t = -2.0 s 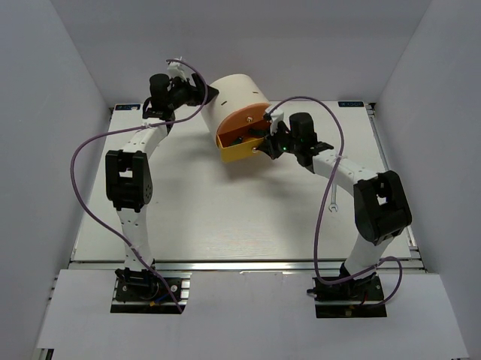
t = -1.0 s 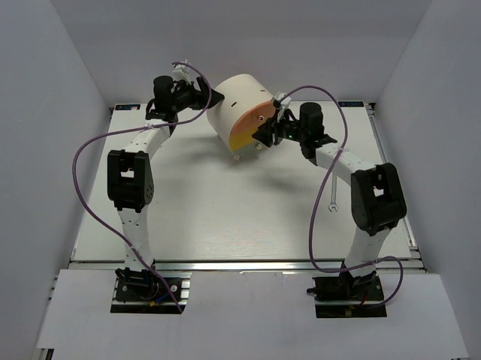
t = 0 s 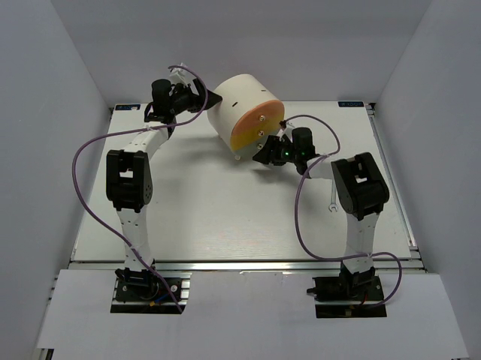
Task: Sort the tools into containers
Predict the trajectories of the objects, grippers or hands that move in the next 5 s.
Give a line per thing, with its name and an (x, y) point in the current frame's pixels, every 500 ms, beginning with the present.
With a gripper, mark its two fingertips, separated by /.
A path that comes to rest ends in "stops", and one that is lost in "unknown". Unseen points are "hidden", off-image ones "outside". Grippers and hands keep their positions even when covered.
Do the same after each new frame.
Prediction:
grey-green drawer: (256, 146) (256, 143) (261, 146) (266, 151) stops
robot's left gripper: (209, 99)/(221, 98) (207, 99)/(220, 97) (208, 100)/(220, 98) (207, 100)/(220, 98) (182, 96)/(197, 91) (175, 132)/(179, 130) (170, 168)/(178, 165) (168, 179)/(177, 175) stops
robot's right gripper: (254, 158)/(263, 158) (255, 144)/(259, 145) (258, 148)/(262, 148) (267, 167)/(272, 167) (270, 173)/(280, 171) (306, 180)/(317, 178) (328, 190)/(342, 191) (340, 184)/(340, 184) (339, 185)/(340, 185) (337, 172)/(337, 172) (335, 173)/(342, 174)

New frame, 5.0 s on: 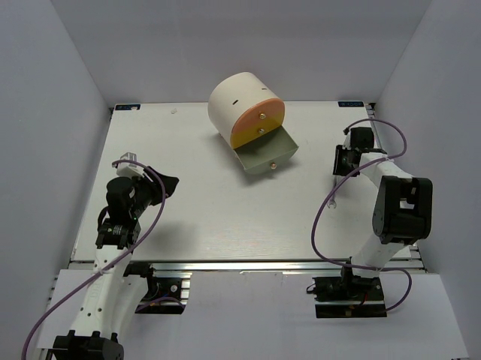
silver wrench: (334, 186) (335, 185) (334, 185) (329, 178) (322, 171) (310, 169) (310, 169) (313, 167) (314, 167) (315, 169) (313, 164)
robot's right gripper: (335, 173)/(342, 174) (336, 180)/(340, 180) (335, 179)/(335, 179) (329, 172)/(330, 173) (316, 148)/(316, 148) (303, 144)/(310, 145) (307, 169)/(319, 168) (312, 166)/(316, 166) (313, 165)/(316, 165) (314, 169)/(316, 169) (313, 163)/(315, 162)

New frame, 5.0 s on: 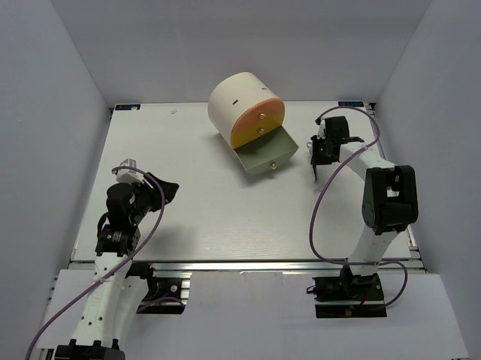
grey-green drawer: (266, 151) (266, 151) (266, 151) (266, 151) (266, 151) (267, 151) (268, 151) (268, 151) (268, 151) (265, 148) (257, 143)
silver wrench: (313, 164) (311, 159) (304, 148) (285, 146) (271, 145) (256, 150) (253, 151) (253, 151) (253, 151) (252, 148) hidden
robot's left gripper: (167, 189)/(177, 184) (167, 188)/(177, 183) (167, 187)/(177, 183) (166, 189)/(176, 184) (166, 191)/(175, 186) (166, 191)/(175, 186) (170, 185)/(179, 180) (174, 112)/(190, 108) (212, 86)/(224, 84) (220, 87)/(232, 86) (220, 88)/(232, 87)
robot's right gripper: (313, 163)/(315, 162) (311, 157)/(314, 157) (303, 145)/(305, 145) (287, 141)/(289, 142) (270, 141)/(272, 143) (263, 132)/(263, 132) (265, 158)/(265, 158) (283, 170)/(283, 170) (283, 168)/(283, 168) (280, 159)/(280, 159) (261, 140)/(263, 136)

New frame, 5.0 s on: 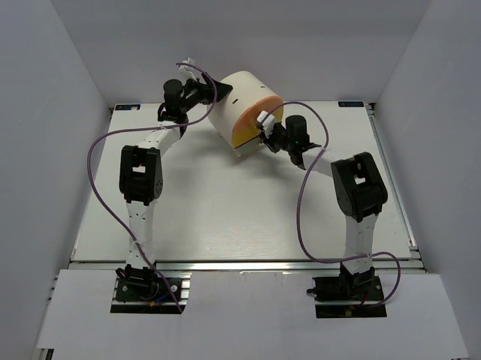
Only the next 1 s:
robot's left gripper: (220, 88)/(232, 87) (218, 89)/(230, 87) (174, 91)/(189, 83)
robot's right gripper: (261, 140)/(263, 136) (264, 146)/(269, 140) (276, 149)/(291, 133)

